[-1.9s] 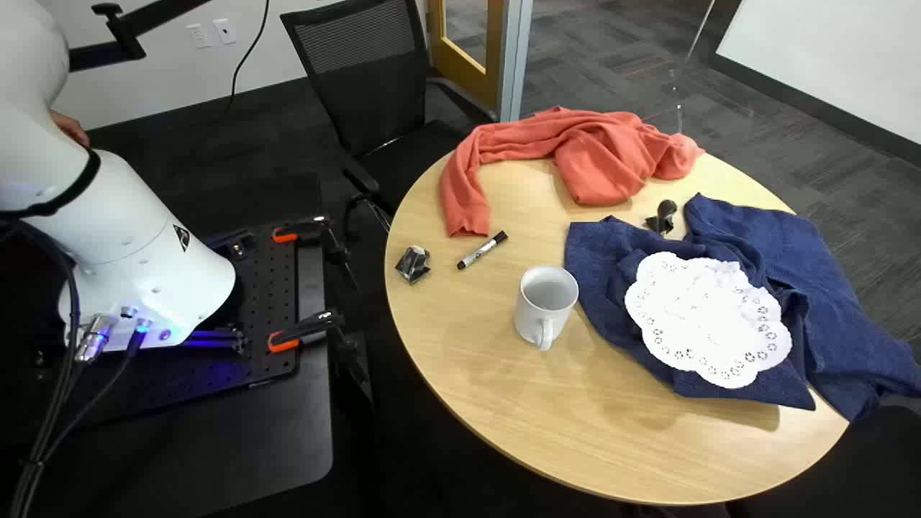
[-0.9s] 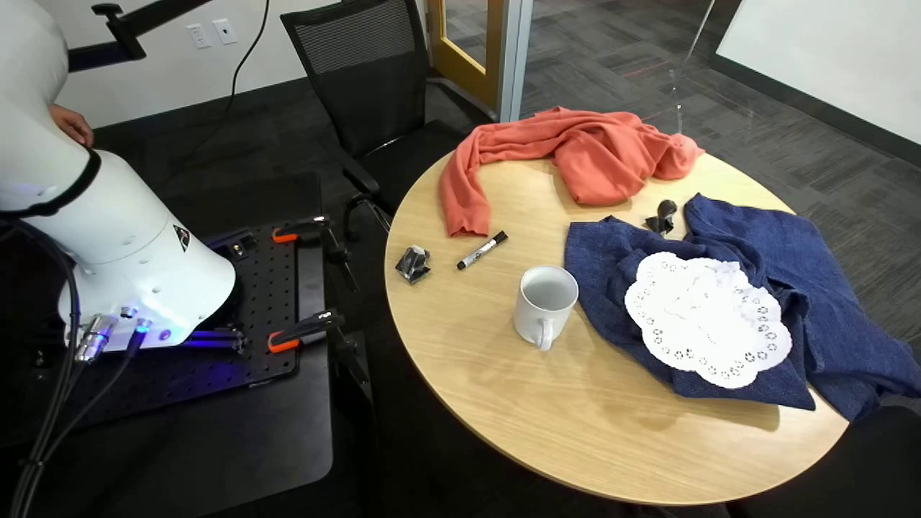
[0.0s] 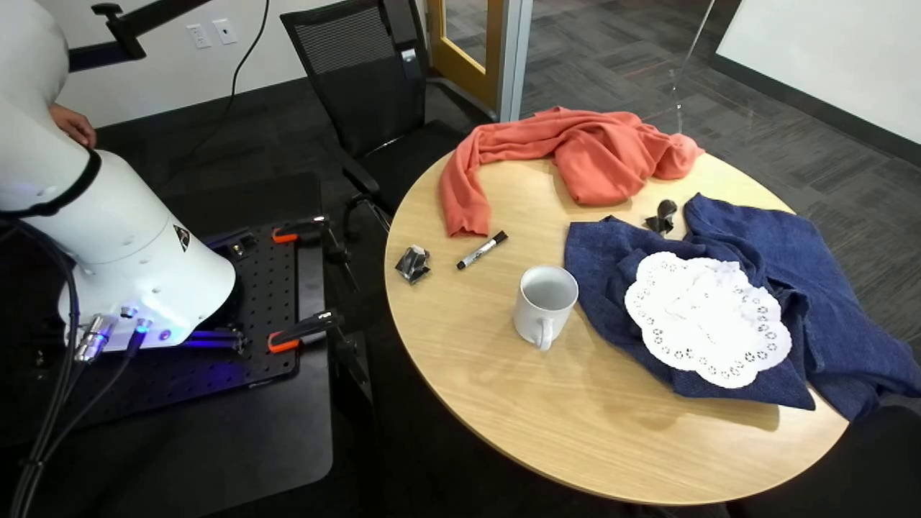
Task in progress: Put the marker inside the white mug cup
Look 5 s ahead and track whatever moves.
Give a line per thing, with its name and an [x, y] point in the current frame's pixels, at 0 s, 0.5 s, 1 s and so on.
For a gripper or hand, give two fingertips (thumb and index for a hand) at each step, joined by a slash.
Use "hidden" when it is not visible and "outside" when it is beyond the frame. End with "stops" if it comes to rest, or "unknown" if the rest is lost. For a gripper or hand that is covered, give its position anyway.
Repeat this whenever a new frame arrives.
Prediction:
human hand: [85, 140]/[94, 147] [78, 142]/[87, 148] [69, 138]/[78, 143] [74, 122]/[88, 128] [65, 123]/[76, 127] [67, 128]/[78, 132] stops
gripper: [416, 77]/[406, 62] [417, 83]/[407, 67] [442, 122]/[424, 101] [463, 158]/[439, 135] [482, 190]/[458, 166] [495, 224]/[474, 198] [494, 233]/[473, 207] [498, 235]/[476, 209] [500, 247]/[478, 221] [500, 256]/[479, 230] [495, 257]/[485, 244]

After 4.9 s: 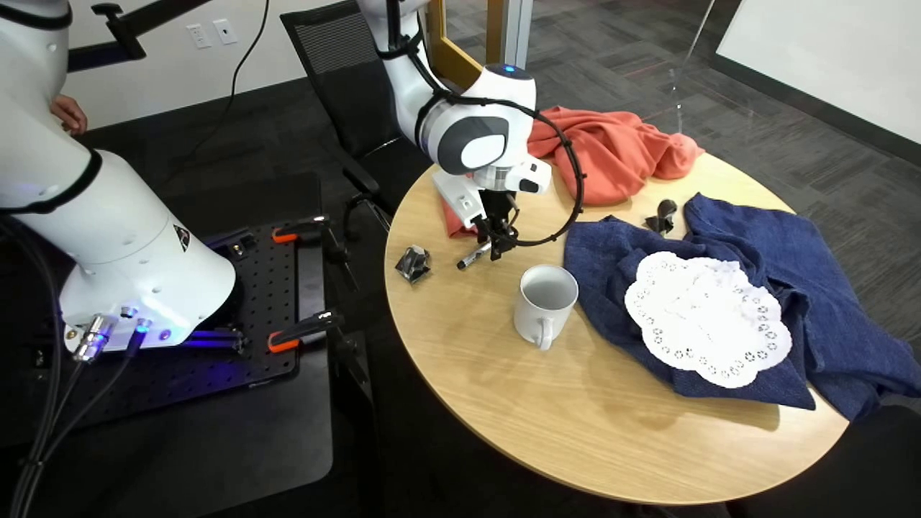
black and grey marker: [482, 250] [492, 229] [503, 208] [511, 184] [511, 153] [509, 144] [519, 150] [555, 156] [577, 165] [591, 174] [604, 184]
gripper: [496, 258]/[483, 242] [493, 253]/[488, 247] [505, 229]/[502, 223] [521, 185]/[516, 180] [521, 151]/[517, 146] [518, 144]/[513, 139] [527, 150]/[524, 145] [562, 160]/[560, 155] [581, 159]/[581, 154] [588, 169]/[591, 164] [602, 187]/[607, 183]

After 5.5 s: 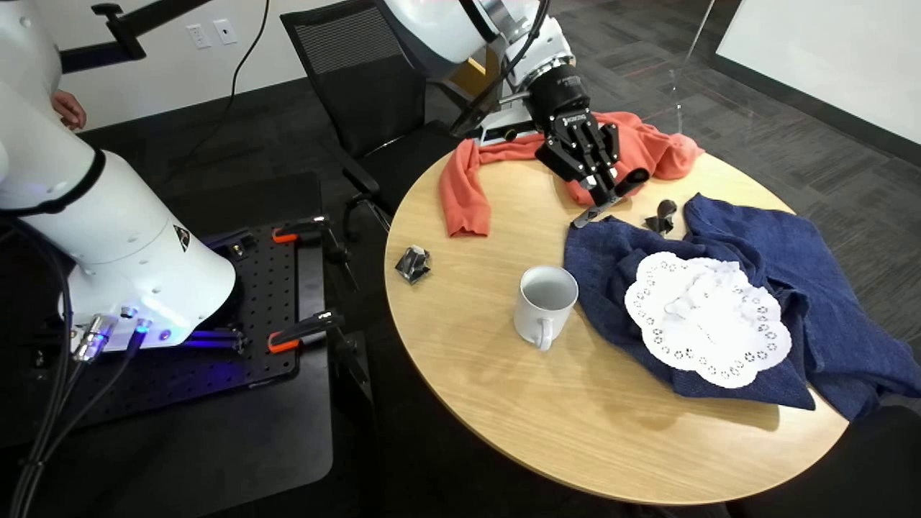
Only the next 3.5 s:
black and grey marker: [610, 200] [604, 226] [591, 252] [577, 267] [564, 278] [556, 289] [553, 296] [553, 298]
gripper: [604, 203]/[613, 199] [598, 229]/[608, 227] [586, 255]/[596, 252] [571, 270]/[581, 267] [555, 279]/[565, 277] [541, 289]/[559, 285] [537, 269]/[585, 259] [551, 242]/[606, 229]

